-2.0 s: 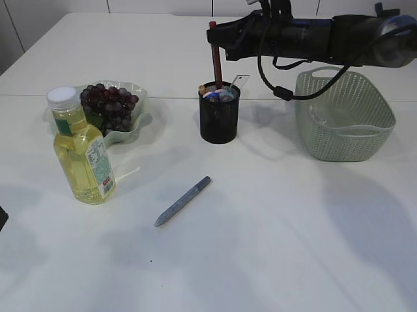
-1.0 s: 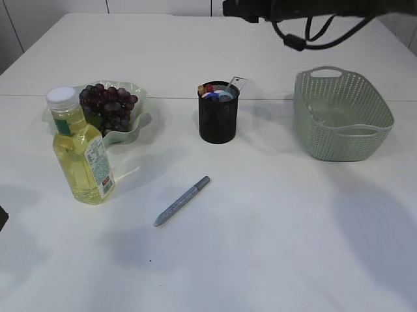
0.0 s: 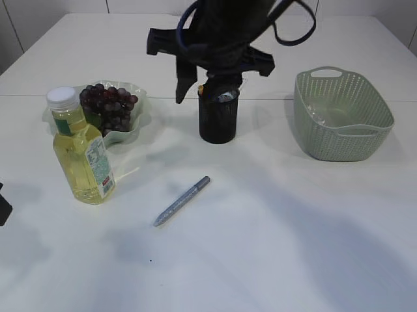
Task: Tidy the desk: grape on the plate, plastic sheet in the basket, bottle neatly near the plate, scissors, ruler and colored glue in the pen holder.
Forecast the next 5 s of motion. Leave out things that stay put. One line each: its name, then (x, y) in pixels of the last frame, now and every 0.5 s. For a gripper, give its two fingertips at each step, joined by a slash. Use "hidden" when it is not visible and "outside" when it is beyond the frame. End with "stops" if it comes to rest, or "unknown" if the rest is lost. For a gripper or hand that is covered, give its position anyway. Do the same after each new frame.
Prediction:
silver glitter glue pen: (183, 201) (183, 201) (183, 201) (183, 201) (183, 201) (183, 201) (183, 204) (182, 202) (178, 193) (178, 170) (192, 96)
robot's left gripper: outside/(13, 218) outside/(17, 209) (1, 203)/(19, 206) (1, 203)/(19, 206) (1, 203)/(19, 206) (3, 199)/(21, 202) stops
robot's right gripper: (175, 99)/(199, 102) (162, 159)/(181, 169) (168, 182)/(184, 194) (170, 180)/(185, 191) (171, 183)/(186, 195) (171, 193)/(186, 205) (175, 198)/(189, 209) (179, 202)/(185, 207) (178, 202)/(182, 204) (173, 168)/(177, 168) (187, 91)/(191, 92)

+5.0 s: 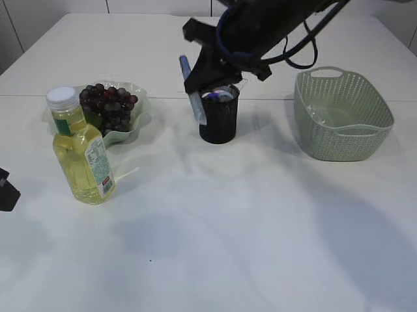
silver glitter glue pen: (193, 90) (208, 1) (208, 13) (213, 28) (218, 35) (217, 49) (216, 64) (217, 105) stops
robot's left gripper: (3, 200)/(21, 203) outside/(14, 220) (3, 222)/(20, 225) (5, 223)/(22, 225) (6, 221)/(23, 223) (6, 218)/(24, 220) (6, 218)/(23, 220) (6, 218)/(23, 220) outside/(17, 220) outside/(14, 218) outside
robot's right gripper: (189, 82)/(192, 83) outside outside (206, 28)/(208, 26) (213, 43)/(215, 41) (212, 52)/(215, 50) (209, 57)/(215, 53) (212, 53)/(220, 50) (252, 8)/(264, 9) (343, 34)/(359, 31) (394, 65)/(412, 62)

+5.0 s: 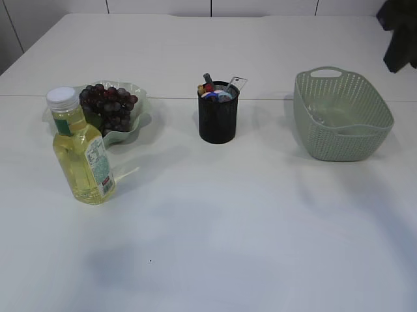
robot's right gripper: (394, 65)/(412, 62) outside outside stops

